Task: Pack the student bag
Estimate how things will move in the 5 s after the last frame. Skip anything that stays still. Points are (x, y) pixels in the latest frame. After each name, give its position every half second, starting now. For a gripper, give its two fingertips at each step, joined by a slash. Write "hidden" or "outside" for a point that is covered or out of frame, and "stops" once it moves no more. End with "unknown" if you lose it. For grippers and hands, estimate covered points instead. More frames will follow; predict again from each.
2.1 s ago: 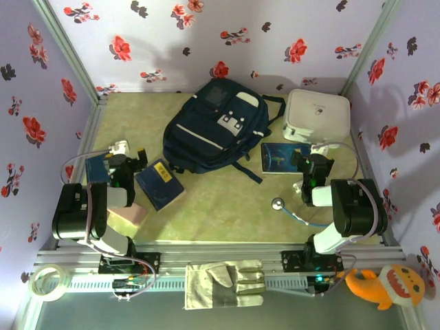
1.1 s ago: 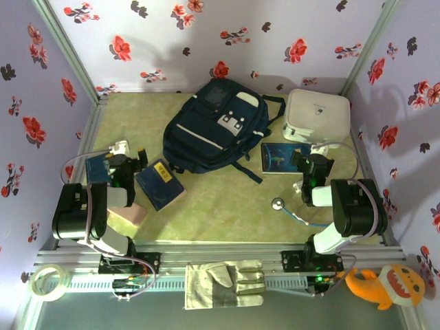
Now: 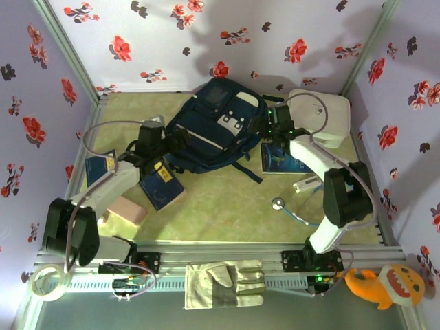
navy blue backpack: (217, 127) (214, 126) (208, 124) (204, 124) (202, 122) (199, 119) (195, 116) (203, 120) stops
robot's left gripper: (163, 142)/(184, 134) (181, 154)/(197, 145) (169, 144)/(184, 135) (161, 139)/(177, 131) (157, 147)/(173, 139) (189, 156)/(202, 155) (199, 146)/(207, 147) (202, 135)/(206, 136) (201, 138)/(207, 140) (203, 141)/(210, 142) (211, 135)/(217, 135)
robot's right gripper: (255, 125)/(274, 133) (246, 132)/(257, 139) (235, 140)/(240, 144) (229, 143)/(235, 151) (228, 149)/(230, 151) (222, 133)/(222, 134) (214, 122)/(215, 123) (224, 128)/(224, 129) (225, 128)/(225, 128) (222, 120)/(222, 120) (221, 119)/(222, 120)

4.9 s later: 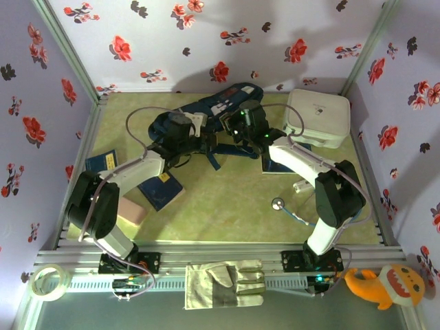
robot's left gripper: (210, 137)/(216, 138) (210, 131)/(215, 132) (210, 130)/(213, 130) (210, 132)/(210, 132) (208, 136)/(212, 138) (211, 131)/(217, 133) (210, 128)/(214, 128) (210, 129)/(210, 129) (205, 136)/(206, 137) (208, 133)/(215, 137) (210, 127)/(218, 131)

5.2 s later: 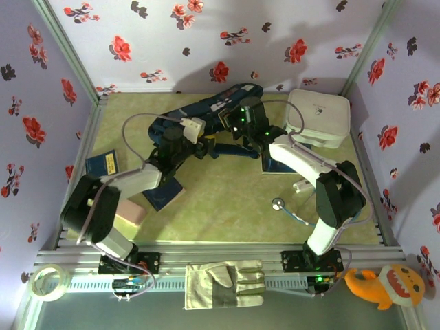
navy blue backpack: (205, 116) (212, 115) (213, 116) (212, 116) (211, 117) (212, 118) (212, 118) (213, 118) (214, 119) (216, 119) (218, 118)
robot's left gripper: (204, 131)/(213, 136) (182, 127)/(196, 137) (197, 128)/(201, 133) (198, 122)/(198, 122) (199, 123)/(199, 123) (200, 124)/(200, 124) (200, 124)/(200, 124) (200, 125)/(200, 125) (202, 128)/(202, 128) (205, 130)/(205, 130) (208, 125)/(208, 125)
robot's right gripper: (222, 115)/(222, 115) (231, 116)/(231, 117) (232, 117)/(233, 118) (241, 112)/(249, 119) (224, 132)/(230, 131) (223, 127)/(226, 127) (225, 129)/(228, 128) (225, 130)/(225, 130) (211, 140)/(211, 140) (209, 143)/(211, 142) (228, 129)/(239, 136)

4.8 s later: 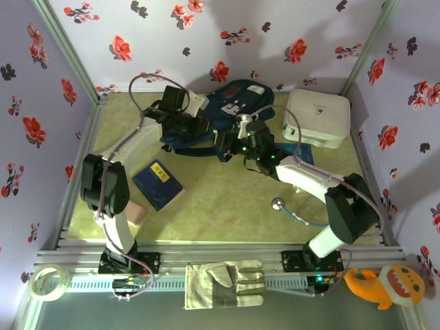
navy blue backpack: (217, 118) (218, 118) (216, 119) (212, 121) (210, 122) (210, 122) (209, 122) (209, 122) (211, 122) (212, 120) (217, 122)
robot's left gripper: (207, 125)/(207, 125) (207, 131)/(207, 131) (206, 133)/(206, 133) (201, 136)/(204, 137) (185, 139)/(201, 140) (202, 157)/(213, 156) (204, 152)/(212, 151) (206, 151)/(208, 151) (196, 157)/(196, 157) (189, 154)/(189, 154) (207, 150)/(207, 150)
robot's right gripper: (217, 138)/(227, 138) (235, 122)/(242, 135) (236, 127)/(243, 140) (236, 129)/(237, 130) (233, 131)/(234, 132) (232, 132)/(232, 132) (232, 131)/(232, 131) (231, 131)/(231, 131) (236, 132)/(236, 133) (235, 125)/(236, 126) (244, 116)/(254, 127)

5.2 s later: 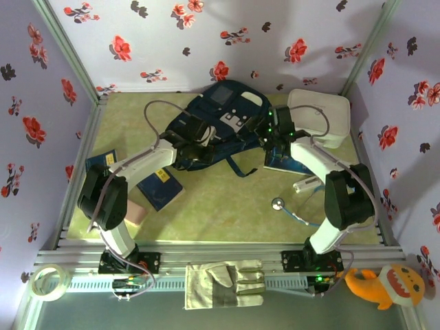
robot's left gripper: (210, 156)/(210, 156) (211, 158)/(211, 158) (186, 156)/(186, 156) (193, 146)/(193, 146) (211, 161)/(211, 161) (213, 163)/(213, 163) (204, 165)/(211, 165) (204, 164)/(212, 163) (200, 162)/(206, 160) (196, 162)/(204, 160) (195, 162)/(205, 160)
robot's right gripper: (249, 126)/(258, 138) (226, 141)/(233, 151) (231, 144)/(232, 145) (227, 138)/(228, 139) (242, 135)/(250, 143) (236, 145)/(245, 156) (226, 152)/(232, 162) (227, 155)/(229, 157) stops

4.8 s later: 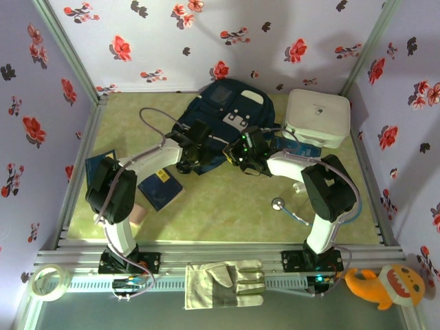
navy blue backpack: (223, 125) (223, 125) (223, 125) (221, 126) (202, 133) (196, 134) (195, 132) (195, 131) (199, 129) (205, 127) (206, 127)
robot's left gripper: (195, 161)/(204, 160) (196, 162)/(202, 161) (198, 161)/(199, 161) (187, 156)/(187, 156) (196, 157)/(196, 157) (215, 165)/(215, 165) (218, 163)/(218, 163) (218, 163)/(218, 163) (219, 161)/(219, 161) (202, 172)/(202, 172) (204, 167)/(204, 167)
robot's right gripper: (226, 152)/(227, 155) (226, 152)/(227, 155) (226, 152)/(228, 155) (231, 146)/(233, 148) (227, 127)/(231, 131) (242, 133)/(252, 145) (226, 148)/(237, 162) (231, 152)/(236, 158) (242, 144)/(242, 145) (253, 138)/(253, 138) (252, 128)/(265, 142)

